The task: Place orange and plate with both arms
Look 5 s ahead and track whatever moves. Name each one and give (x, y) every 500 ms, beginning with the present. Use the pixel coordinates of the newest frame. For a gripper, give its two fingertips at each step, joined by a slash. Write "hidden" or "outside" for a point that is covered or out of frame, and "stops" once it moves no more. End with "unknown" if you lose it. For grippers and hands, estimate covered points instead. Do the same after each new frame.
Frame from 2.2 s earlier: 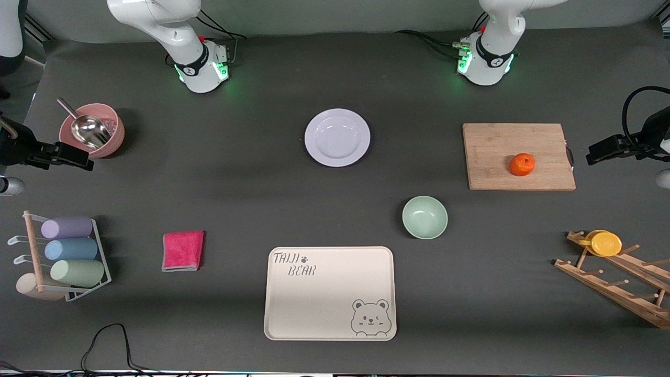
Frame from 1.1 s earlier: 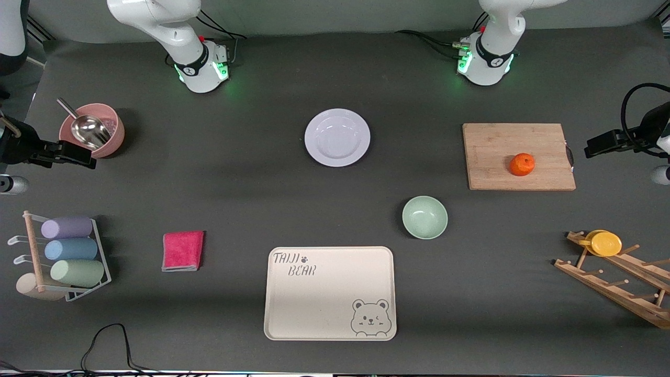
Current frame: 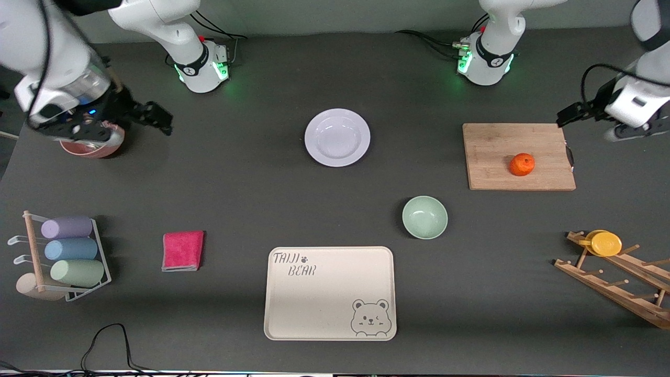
orange: (522, 164) (522, 164) (522, 165) (521, 165) (521, 165) (538, 159) (582, 137) (609, 121) (543, 134) (444, 150) (380, 147)
robot's left gripper: (559, 125)/(593, 119) (524, 155)/(553, 151) (508, 161)/(535, 158) (506, 161)/(533, 158) (511, 162)/(529, 162) (522, 160)/(541, 160) (576, 127)/(603, 127) (600, 114)/(630, 114) (534, 126)/(562, 124) (435, 147)/(459, 141) (365, 145)/(385, 139)
robot's right gripper: (131, 128)/(169, 132) (175, 106)/(210, 106) (221, 114)/(248, 107) (247, 121)/(263, 109) (264, 130)/(271, 116) (267, 140)/(272, 128) (268, 146)/(273, 136) (272, 145)/(275, 139) stops

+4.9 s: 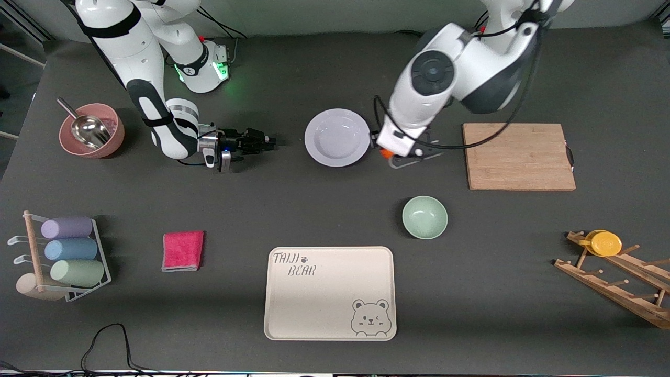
orange: (390, 149) (354, 144) (345, 140) hidden (342, 141) (342, 141) (342, 141) (344, 142) (346, 145) (339, 144) (330, 169)
pale lavender plate: (337, 137) (337, 137) (337, 137) (337, 137) (337, 137) (337, 137) (337, 137) (338, 137) (339, 139) (331, 139) (323, 164)
robot's left gripper: (381, 146)/(402, 139) (344, 143)/(363, 138) (335, 139)/(353, 134) (332, 141)/(350, 136) (329, 144)/(353, 136) (385, 166)/(416, 156) (474, 184)/(512, 177) (559, 165)/(599, 160) (571, 165)/(611, 158) (569, 163)/(611, 157) (563, 160)/(604, 155)
robot's right gripper: (274, 146)/(276, 141) (274, 147)/(276, 141) (276, 146)/(277, 140) (276, 146)/(278, 141) (281, 147)/(283, 142) (300, 148)/(302, 143) (308, 149)/(310, 144) (312, 147)/(313, 144) (314, 150)/(314, 149) (301, 144)/(302, 143) (291, 173)/(291, 173)

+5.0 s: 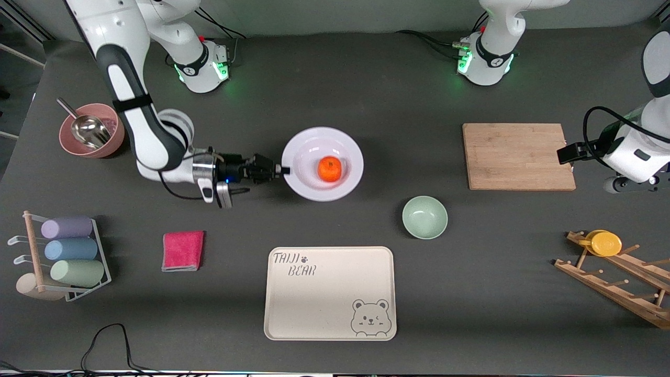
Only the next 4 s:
orange: (330, 169) (337, 248) (335, 287) (331, 292) stops
pale lavender plate: (322, 163) (330, 242) (328, 282) (325, 285) stops
robot's left gripper: (562, 160)/(604, 155) (571, 155)/(613, 149) (570, 156)/(612, 150) (570, 157)/(612, 150) (570, 156)/(612, 150) (570, 156)/(612, 150) (570, 155)/(613, 149) (551, 148)/(595, 145) (546, 142)/(590, 140)
robot's right gripper: (291, 173)/(291, 172) (296, 250)/(296, 250) (292, 290)/(292, 290) (292, 291)/(292, 291) (292, 290)/(293, 290) (287, 285)/(291, 285) (248, 278)/(265, 274) (157, 244)/(186, 233) (83, 190)/(121, 185)

